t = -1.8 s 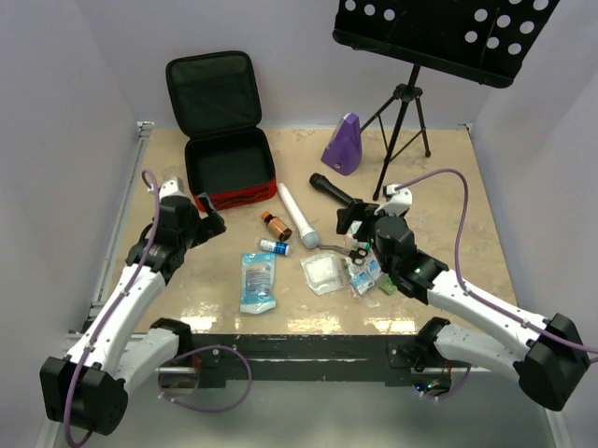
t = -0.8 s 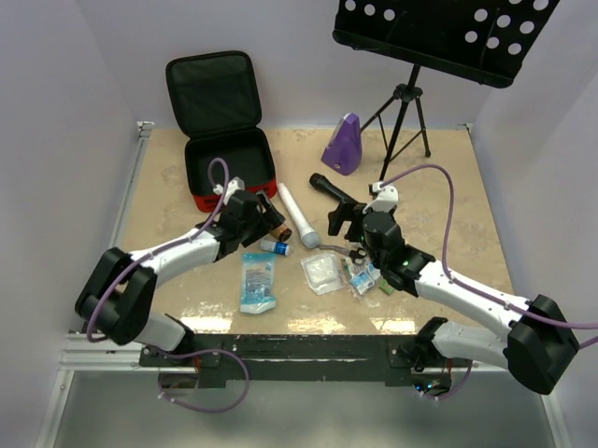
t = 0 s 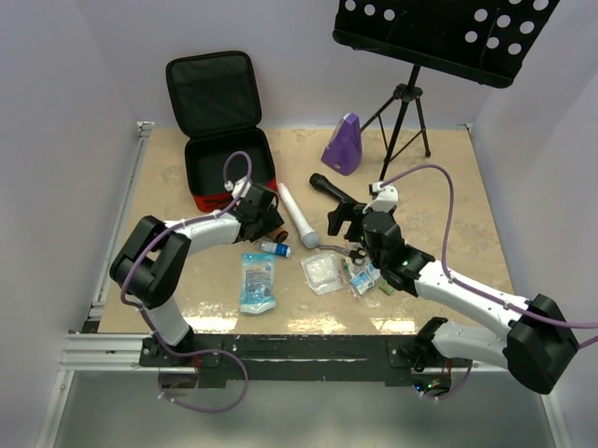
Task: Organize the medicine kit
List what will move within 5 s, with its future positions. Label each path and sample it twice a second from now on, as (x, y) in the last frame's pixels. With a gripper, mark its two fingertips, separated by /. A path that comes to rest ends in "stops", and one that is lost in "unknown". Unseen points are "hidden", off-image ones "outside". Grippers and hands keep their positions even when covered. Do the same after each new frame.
brown bottle with orange cap: (274, 228) (262, 216) (245, 164) (249, 159) (251, 157) hidden hidden hidden hidden (255, 157) hidden
robot's left gripper: (263, 231)/(279, 221) (254, 215)/(268, 210) (233, 158)/(247, 157) (240, 159)/(254, 159) (250, 154)/(263, 155) (243, 181)/(257, 180) (251, 161)/(264, 160) (242, 163)/(267, 162) (228, 161)/(246, 158) (237, 178)/(249, 176) (251, 170)/(267, 169)

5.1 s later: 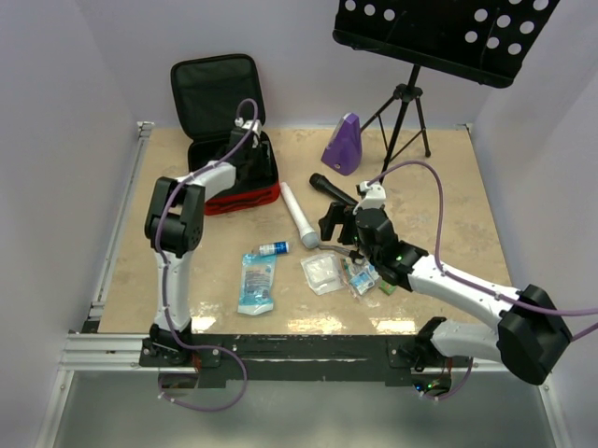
white bottle with green label: hidden (360, 236) (360, 236) (360, 236) hidden (339, 257) stops
white gauze packet: (322, 273) (322, 273) (322, 273) (322, 273) (313, 281) (309, 286) stops
black-handled scissors: (346, 252) (346, 252) (346, 252) (346, 252) (331, 265) (326, 269) stops
robot's left gripper: (254, 169)/(270, 169) (225, 151)/(253, 147) (251, 204)/(278, 205) (246, 206)/(274, 205) (254, 210)/(280, 210) (263, 214)/(289, 219) (304, 230)/(321, 253) (331, 234)/(336, 263) (343, 230)/(345, 258) (340, 237)/(341, 265) (338, 247)/(338, 264)
robot's right gripper: (320, 221)/(350, 220) (327, 216)/(357, 217) (354, 221)/(381, 234) (362, 230)/(390, 245) (333, 242)/(359, 245) (318, 228)/(349, 228) (345, 211)/(371, 216) (345, 219)/(372, 222) (350, 219)/(377, 223) stops

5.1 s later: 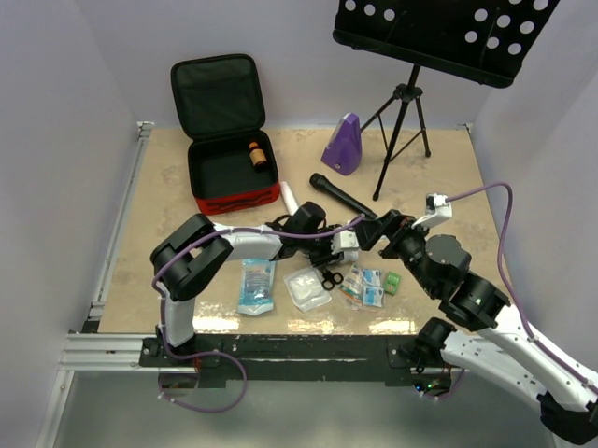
white bottle with green label: (338, 255) (336, 242) (276, 179) (259, 165) (246, 161) (244, 158) (245, 156) stops
robot's left gripper: (338, 249)/(338, 263) (340, 235)/(341, 250) (268, 175)/(281, 185) (225, 159)/(238, 155) (236, 165)/(248, 161) (241, 160)/(253, 156) (236, 152)/(254, 145) (233, 159)/(238, 158) (236, 167)/(242, 165) (256, 184)/(285, 185) (252, 238)/(281, 248)
robot's right gripper: (353, 220)/(379, 224) (353, 220)/(380, 223) (344, 216)/(371, 219) (335, 217)/(361, 219) (325, 219)/(353, 219) (323, 218)/(352, 218) (322, 218)/(351, 218) (322, 217)/(350, 217) (323, 217)/(352, 217) (323, 218)/(352, 217) (331, 231)/(358, 231)

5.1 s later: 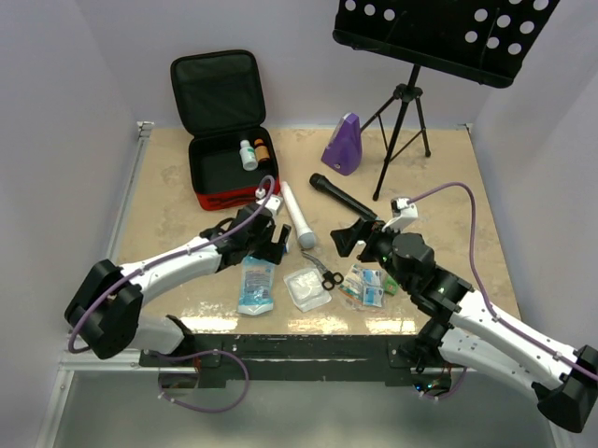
small white roll with blue label: (272, 248) (279, 245) (284, 244) hidden (275, 214) (242, 161) (232, 163) (235, 159) (236, 160) hidden (236, 160)
white microphone: (298, 217) (301, 215) (306, 213) (313, 210) (307, 212) (303, 214) (309, 211) stops
robot's left gripper: (252, 240)/(281, 251) (263, 245)/(283, 257) (268, 236)/(289, 248) (277, 240)/(291, 250) (272, 212)/(278, 214) (238, 163)/(244, 161) (227, 171)/(232, 168) (234, 162)/(240, 158) (224, 158)/(241, 147) (237, 177)/(267, 170) (222, 259)/(250, 250)
robot's right gripper: (332, 232)/(359, 232) (334, 234)/(361, 235) (334, 234)/(361, 235) (334, 234)/(361, 235) (334, 233)/(361, 235) (328, 237)/(354, 238) (319, 228)/(346, 228) (318, 225)/(346, 224) (319, 225)/(347, 224) (312, 233)/(339, 231) (290, 267)/(315, 260)

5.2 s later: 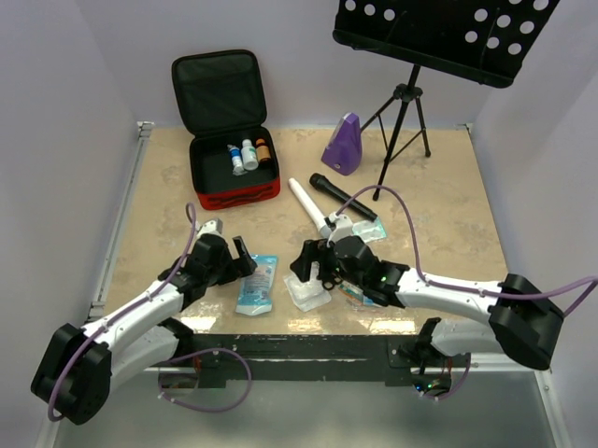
red and black medicine case: (226, 130) (226, 130) (226, 130) (226, 130) (226, 130) (226, 130) (226, 133) (230, 150) (238, 183) (240, 190) (240, 190)
brown bottle with orange cap: (263, 152) (263, 152) (263, 152) (263, 152) hidden hidden (265, 154) (268, 165) (272, 181) stops
small white roll with blue label: (236, 160) (236, 160) (236, 160) (236, 160) (236, 160) hidden (238, 164) (241, 174) (245, 192) hidden hidden
white gauze packet: (306, 289) (306, 289) (304, 290) (284, 259) (243, 194) (222, 174) (219, 178) (224, 193) (230, 215) (213, 198) (227, 207)
robot's left gripper: (228, 272)/(255, 264) (230, 272)/(256, 264) (227, 262)/(253, 254) (209, 228)/(237, 218) (177, 202)/(209, 188) (171, 202)/(204, 188) (180, 212)/(213, 199) (189, 219)/(220, 207) (192, 223)/(222, 211) (192, 224)/(223, 213) (196, 226)/(226, 215)
robot's right gripper: (291, 266)/(316, 260) (295, 284)/(316, 278) (303, 282)/(306, 282) (287, 252)/(287, 252) (249, 167)/(249, 167) (219, 166)/(219, 166) (219, 174)/(219, 174) (228, 190)/(228, 190) (234, 215)/(234, 215) (217, 193)/(217, 193) (230, 202)/(230, 202)

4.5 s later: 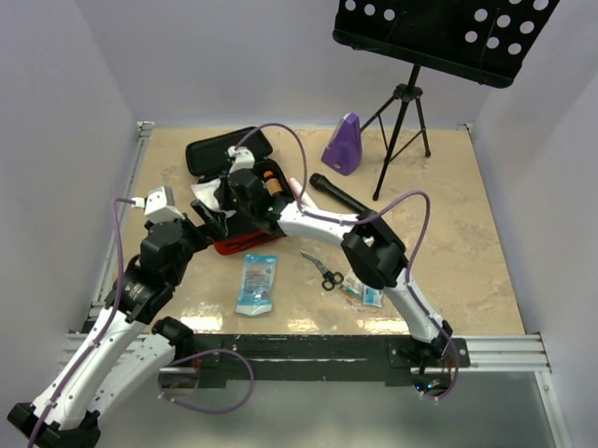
white gauze packet: (213, 198) (227, 207) stops
light blue plastic pouch: (256, 284) (256, 284) (256, 284) (256, 284) (256, 284) (256, 284) (256, 284) (256, 284) (257, 277) (258, 270) (251, 229)
robot's left gripper: (192, 224)/(223, 213) (196, 226)/(226, 215) (198, 227)/(228, 216) (201, 226)/(231, 216) (200, 228)/(230, 218) (200, 229)/(230, 219) (215, 235)/(244, 228) (243, 270)/(273, 272) (254, 280)/(275, 285) (262, 269)/(264, 269) (254, 206)/(256, 207)
robot's right gripper: (217, 193)/(217, 193) (230, 202)/(230, 202) (217, 199)/(237, 196) (231, 188)/(231, 188) (235, 211)/(235, 211) (235, 210)/(236, 210) (261, 165)/(285, 161) (319, 235)/(342, 234) stops

